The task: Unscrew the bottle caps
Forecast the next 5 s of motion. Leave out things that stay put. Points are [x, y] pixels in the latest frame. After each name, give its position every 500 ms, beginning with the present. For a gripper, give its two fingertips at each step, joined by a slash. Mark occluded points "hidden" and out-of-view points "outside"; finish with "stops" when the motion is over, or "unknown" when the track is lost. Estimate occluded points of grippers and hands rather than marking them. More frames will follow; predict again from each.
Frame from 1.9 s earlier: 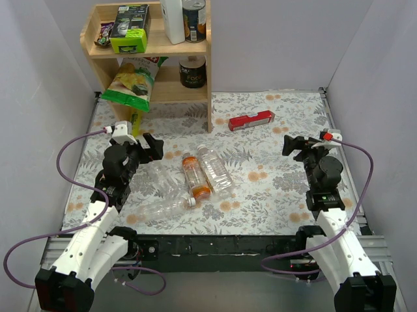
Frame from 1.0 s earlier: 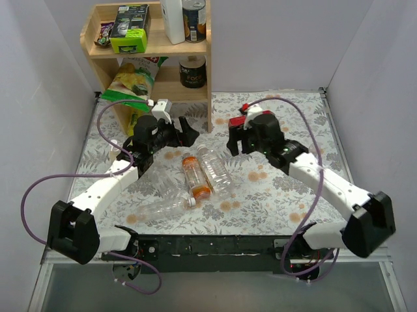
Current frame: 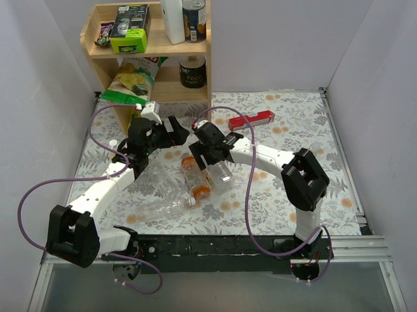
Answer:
large clear plastic bottle with yellow-green label: [216, 169] [220, 169] [224, 169] [232, 154] [231, 137] [230, 133] [227, 134] [224, 135] [225, 136] [229, 143] [234, 155]
white cap of the large clear bottle: hidden hidden hidden [220, 127] [231, 102] [233, 99] [229, 99] [227, 100] [231, 102] [239, 110] [247, 123]
robot's left gripper: [169, 134]/[188, 131] [171, 135]/[190, 132] [174, 134]/[192, 132] [185, 130]/[199, 133] [207, 144]/[221, 149] [210, 146]/[225, 150] [218, 150]/[232, 155] [219, 149]/[230, 154] [219, 147]/[232, 155] [219, 153]/[231, 161] [227, 164]/[237, 176]
robot's right gripper: [202, 165]/[219, 156] [202, 163]/[219, 154] [206, 159]/[219, 153] [227, 148]/[243, 144] [227, 131]/[242, 131] [226, 129]/[242, 130] [220, 130]/[236, 131] [219, 131]/[235, 132] [224, 132]/[240, 131] [255, 105]/[274, 103] [246, 113]/[262, 113]

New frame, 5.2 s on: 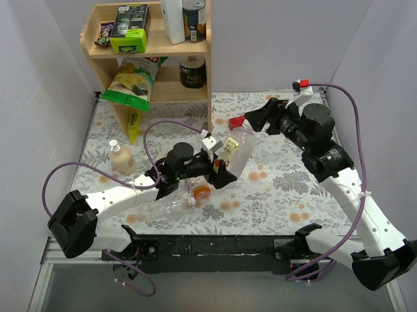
white cap of the large clear bottle: [248, 124] hidden hidden [244, 120] [244, 125] [241, 124] [238, 121] hidden hidden hidden hidden
robot's right gripper: [246, 113]/[261, 113] [242, 116]/[255, 116] [239, 119]/[247, 119] [240, 121]/[246, 120] [245, 129]/[248, 123] [244, 133]/[249, 123] [251, 123]/[261, 118] [239, 120]/[252, 118] [238, 121]/[249, 120] [236, 123]/[242, 122] [233, 122]/[240, 121]

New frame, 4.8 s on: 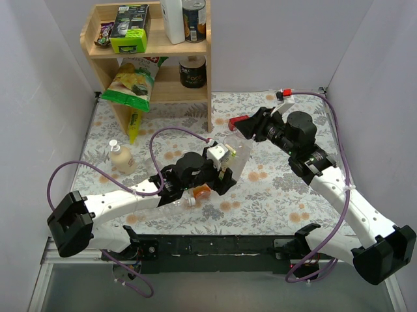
large clear plastic bottle with yellow-green label: [235, 155] [234, 155] [235, 166] [236, 173] [239, 171] [231, 155] [217, 135] [214, 133] [214, 133] [215, 133] [220, 137]
white cap of the large clear bottle: hidden hidden hidden [250, 136] hidden hidden hidden hidden hidden [274, 148] [274, 148]
robot's left gripper: [223, 168]/[236, 181] [225, 166]/[235, 180] [231, 176]/[234, 191] [233, 186]/[230, 200] [234, 182]/[234, 197] [228, 167]/[234, 181] [210, 144]/[223, 155] [209, 144]/[222, 155] [209, 144]/[222, 155] [209, 144]/[222, 155] [213, 150]/[224, 162]
robot's right gripper: [235, 123]/[242, 122] [232, 119]/[237, 117] [238, 127]/[240, 122] [243, 137]/[244, 129] [252, 124]/[257, 117] [268, 115]/[276, 113] [269, 147]/[277, 148] [269, 151]/[277, 153] [271, 142]/[279, 144] [269, 140]/[282, 143] [259, 121]/[271, 121]

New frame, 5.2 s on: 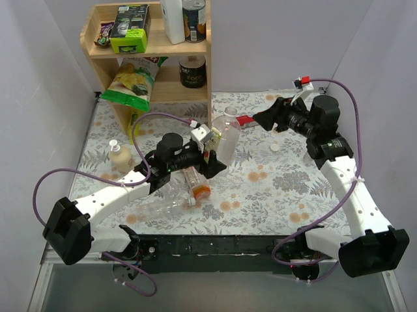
large clear plastic bottle with yellow-green label: [223, 140] [226, 145] [228, 150] [229, 150] [239, 146] [257, 139] stops
robot's left gripper: [215, 153]/[226, 166] [218, 161]/[229, 174] [218, 162]/[229, 175] [219, 162]/[230, 175] [218, 159]/[232, 174] [214, 157]/[230, 166] [209, 155]/[226, 163] [206, 155]/[224, 162] [192, 150]/[214, 152] [183, 169]/[205, 166] [187, 175]/[207, 173]
robot's right gripper: [253, 116]/[264, 114] [230, 121]/[239, 117] [233, 122]/[244, 118] [232, 126]/[240, 123] [241, 121]/[248, 119] [260, 119]/[269, 116] [256, 117]/[264, 114] [255, 120]/[267, 116] [250, 120]/[270, 114] [255, 115]/[276, 109] [256, 118]/[276, 110]

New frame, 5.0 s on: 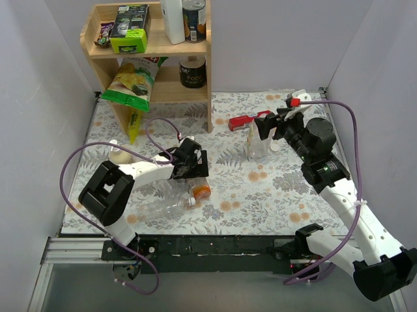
orange-labelled plastic bottle: [195, 176] [205, 162] [214, 147] [216, 151] [217, 153] [217, 153] [219, 160] [220, 170] [222, 166] [221, 157] [220, 154]
white cap of the orange bottle: hidden hidden [231, 116] hidden hidden [233, 125] hidden hidden [239, 135] [235, 127] [233, 124]
robot's left gripper: [186, 176]/[206, 173] [207, 160]/[217, 162] [216, 145]/[225, 153] [218, 146]/[226, 155] [219, 148]/[227, 157] [218, 148]/[226, 157] [224, 157]/[229, 166] [229, 170]/[227, 179] [232, 166]/[231, 175] [227, 154]/[232, 161] [223, 151]/[229, 158]
robot's right gripper: [256, 117]/[276, 109] [252, 123]/[269, 117] [239, 119]/[250, 116] [227, 123]/[234, 121] [230, 120]/[236, 118] [231, 120]/[234, 119] [226, 124]/[229, 121] [232, 136]/[231, 130] [236, 135]/[236, 122] [243, 116]/[253, 110] [232, 123]/[242, 119]

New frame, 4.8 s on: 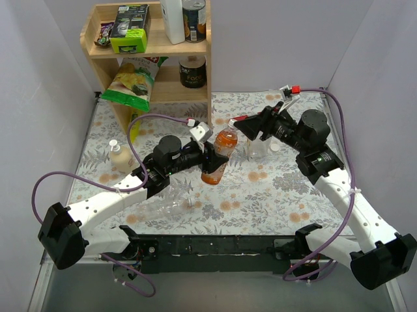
orange-labelled plastic bottle: [220, 153] [220, 155] [222, 156] [226, 171] [226, 167] [222, 159] [221, 158] [219, 159] [220, 165] [224, 180] [226, 166]
white cap of the orange bottle: [233, 123] [233, 125] [233, 125] [240, 143] [240, 139] [234, 130] hidden hidden [231, 138] [235, 151] [237, 138]
robot's left gripper: [223, 151]/[229, 158] [223, 152]/[229, 159] [225, 154]/[230, 160] [233, 171]/[234, 180] [231, 166]/[234, 174] [224, 155]/[230, 162] [222, 155]/[229, 161] [221, 156]/[228, 162] [222, 160]/[227, 167] [231, 178]/[231, 187] [230, 164]/[233, 173]
robot's right gripper: [235, 122]/[245, 118] [228, 125]/[235, 122] [230, 124]/[231, 123] [237, 148]/[236, 142] [246, 146]/[243, 126] [238, 122]/[249, 116] [225, 127]/[236, 123] [226, 127]/[231, 125] [224, 131]/[227, 127] [232, 154]/[230, 146] [233, 137]/[236, 120]

